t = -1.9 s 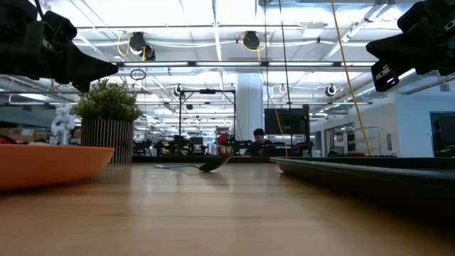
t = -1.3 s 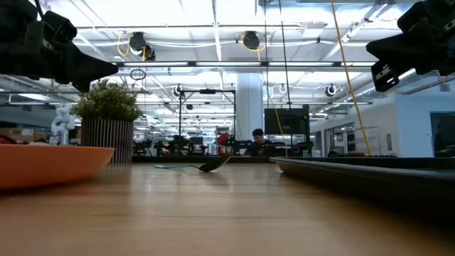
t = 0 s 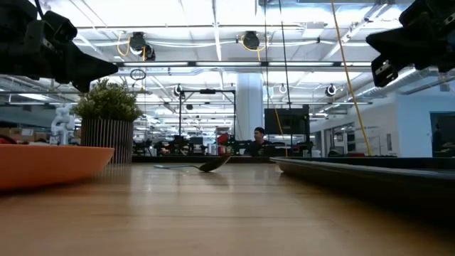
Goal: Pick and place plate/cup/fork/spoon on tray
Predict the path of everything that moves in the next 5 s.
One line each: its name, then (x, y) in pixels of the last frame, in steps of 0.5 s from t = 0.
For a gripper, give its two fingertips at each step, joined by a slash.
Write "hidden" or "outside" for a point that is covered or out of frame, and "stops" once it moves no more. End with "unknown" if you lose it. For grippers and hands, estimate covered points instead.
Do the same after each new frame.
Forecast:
robot's left gripper: (118, 68)/(118, 68) (121, 59)/(121, 58) (121, 44)/(121, 43) outside (167, 2)/outside (162, 73)/(164, 69) (174, 70)/(174, 66) (184, 53)/(183, 52) (190, 43)/(190, 43) (187, 49)/(188, 49) (183, 59)/(183, 59)
robot's right gripper: (369, 49)/(369, 49) (353, 30)/(353, 30) (354, 20)/(354, 20) outside outside/(242, 6) (243, 122)/(246, 119) (287, 129)/(290, 127) (310, 148)/(311, 145) (311, 156)/(312, 153) (315, 169)/(314, 166) (325, 150)/(324, 150)

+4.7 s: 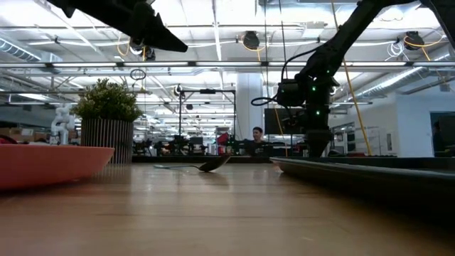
fork with wooden handle: hidden (326, 117) (353, 124) (367, 139) (374, 151) (377, 157) (380, 161) stops
robot's left gripper: (187, 50)/(188, 49) (182, 61)/(182, 62) (181, 63)/(182, 63) (181, 64)/(181, 64) (179, 68)/(179, 68) (179, 68)/(179, 68) (179, 68)/(179, 68) (179, 68)/(179, 68) (179, 68)/(179, 68) (178, 52)/(179, 52) (155, 19)/(154, 13)
robot's right gripper: (315, 168)/(314, 167) (329, 128)/(329, 128) (356, 117)/(355, 117) (381, 155)/(380, 155) (379, 154)/(378, 154) (383, 165)/(382, 165) (384, 166)/(382, 165) (388, 166)/(378, 165) (364, 141)/(356, 141) (268, 90)/(271, 94) (203, 132)/(211, 133)

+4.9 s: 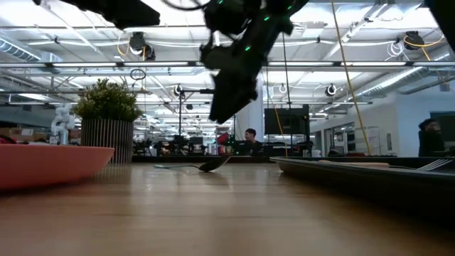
spoon with blue handle: (198, 166) (198, 166) (199, 163) (239, 143) (338, 99) (416, 133) (427, 159) (429, 169) stops
robot's left gripper: (160, 22)/(159, 16) (138, 1)/outside (136, 2)/outside (136, 4)/outside stops
robot's right gripper: (210, 123)/(218, 126) (187, 159)/(196, 160) (189, 173)/(194, 172) (212, 128)/(212, 127) (341, 104)/(341, 104) (403, 139)/(403, 139) (418, 163)/(418, 163) (418, 174)/(418, 174) (420, 174)/(416, 174) (426, 171)/(417, 170) (392, 126)/(381, 128)

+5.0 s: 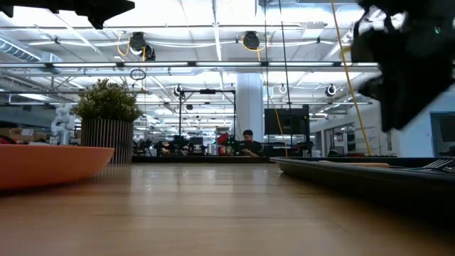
orange plate: (41, 166) (41, 166) (41, 166) (41, 166) (41, 166) (37, 165) (37, 165) (46, 163) (60, 163) (64, 142) (72, 143)
robot's left gripper: (137, 6)/outside (137, 3)/outside outside outside outside outside outside (122, 46)/(109, 27) (101, 109)/(92, 96) (87, 163)/(81, 162) (110, 171)/(106, 170)
robot's right gripper: (392, 126)/(381, 128) (279, 90)/(278, 96) (201, 110)/(204, 116) (133, 104)/(144, 116) (117, 143)/(131, 155) (98, 133)/(113, 147) (102, 145)/(116, 157) (135, 143)/(148, 153) (210, 83)/(219, 90) (231, 66)/(240, 73) (232, 67)/(241, 74)

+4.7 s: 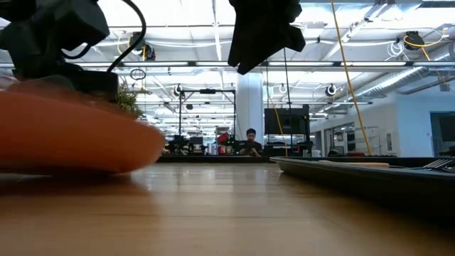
orange plate: (65, 134) (76, 150) (87, 166) (84, 166) (79, 166) stops
robot's left gripper: (79, 180)/(73, 180) (127, 164)/(128, 162) (160, 133)/(160, 129) (162, 96)/(162, 89) (153, 93)/(151, 87) (149, 80)/(145, 72) (174, 42)/(171, 30) outside (132, 6)/outside (113, 94)/(111, 82) (71, 120)/(64, 115)
robot's right gripper: (233, 67)/(241, 74) (239, 88)/(248, 94) (192, 100)/(199, 113) (203, 147)/(210, 154) (187, 131)/(198, 147) (194, 45)/(198, 69) outside (199, 44)/(192, 41) (215, 144)/(198, 136) (198, 128)/(182, 120) (185, 117)/(171, 110)

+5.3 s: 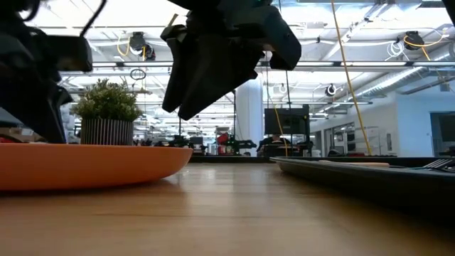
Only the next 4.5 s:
orange plate: (79, 166) (95, 167) (108, 166) (123, 163) (207, 139) (305, 101) (400, 123) (404, 126) (413, 133) (419, 146)
robot's left gripper: (62, 147)/(61, 146) (84, 181)/(84, 181) (106, 177)/(106, 177) (148, 120)/(147, 119) (147, 13)/(146, 11) (163, 21)/(162, 20) (177, 17)/(177, 17) (180, 22)/(181, 21) stops
robot's right gripper: (182, 116)/(169, 110) (181, 119)/(173, 112) (250, 152)/(228, 147) (245, 178)/(233, 174) (246, 129)/(246, 129) (398, 71)/(398, 71) outside outside outside outside

